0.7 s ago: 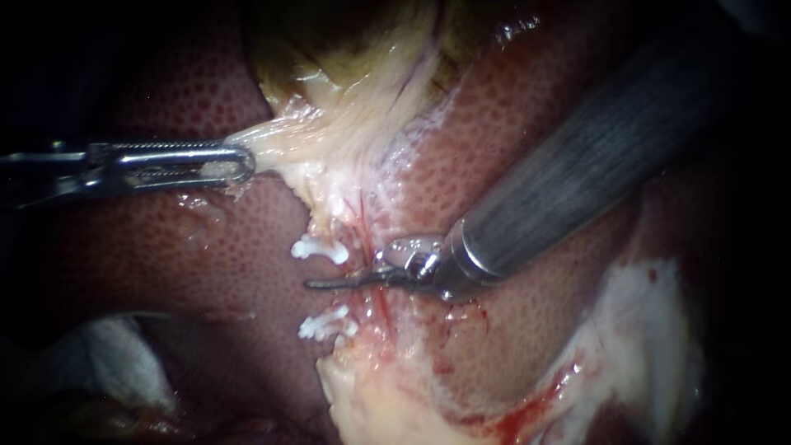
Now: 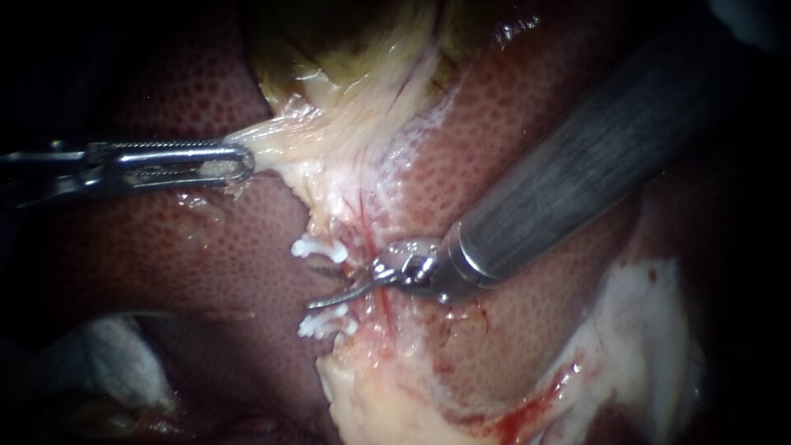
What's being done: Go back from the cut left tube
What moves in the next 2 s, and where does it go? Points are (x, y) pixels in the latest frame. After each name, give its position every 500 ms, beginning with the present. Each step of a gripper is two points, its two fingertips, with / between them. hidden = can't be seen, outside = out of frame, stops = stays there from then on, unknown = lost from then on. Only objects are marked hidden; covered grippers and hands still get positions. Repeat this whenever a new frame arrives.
gallbladder with pale neck: (355, 87) (355, 87) (355, 87) (359, 85) (370, 83)
left gripper: (253, 159)/(250, 157) (253, 158)/(249, 156) (254, 159)/(250, 156) (282, 168)/(278, 165) (345, 189)/(341, 185)
right gripper: (310, 268)/(308, 305) (351, 270)/(351, 315) (432, 253)/(437, 305) (474, 228)/(481, 287) (485, 224)/(493, 283)

